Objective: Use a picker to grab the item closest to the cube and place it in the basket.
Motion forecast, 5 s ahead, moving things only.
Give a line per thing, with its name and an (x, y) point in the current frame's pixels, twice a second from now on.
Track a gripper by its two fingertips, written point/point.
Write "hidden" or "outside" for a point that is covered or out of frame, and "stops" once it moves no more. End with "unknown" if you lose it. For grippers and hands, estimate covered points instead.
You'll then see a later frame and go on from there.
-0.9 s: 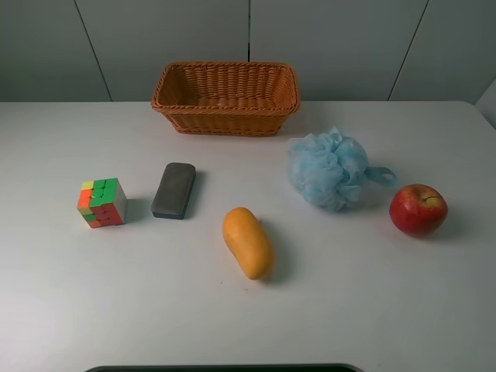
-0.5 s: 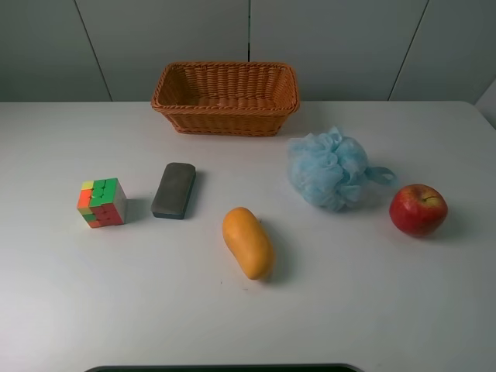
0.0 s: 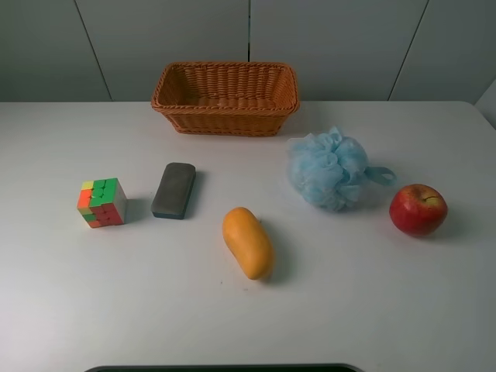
dark gray board eraser: (174, 191) (174, 191) (174, 191) (174, 191) (174, 191) (174, 191) (174, 191) (174, 191) (172, 191) (171, 184) (175, 74)
black robot gripper: outside outside outside outside outside (152, 170)/(200, 171) (150, 183)/(198, 184) (149, 195)/(195, 197) (151, 196)/(191, 199) (153, 188)/(188, 192) (153, 90)/(194, 91)

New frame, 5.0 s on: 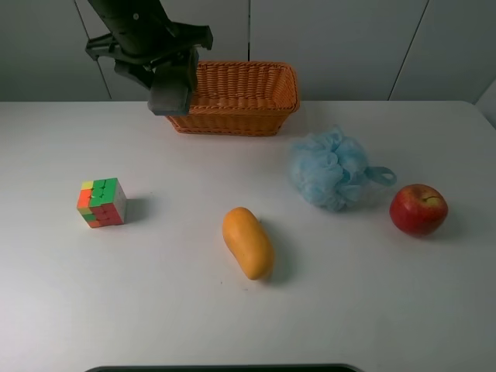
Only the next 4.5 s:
dark gray board eraser: (173, 81) (200, 7) (210, 35) (219, 64) (224, 91) stops
black robot gripper: (153, 90)/(194, 91) outside outside (200, 60)/(234, 64) (193, 58)/(236, 64) outside outside outside outside outside

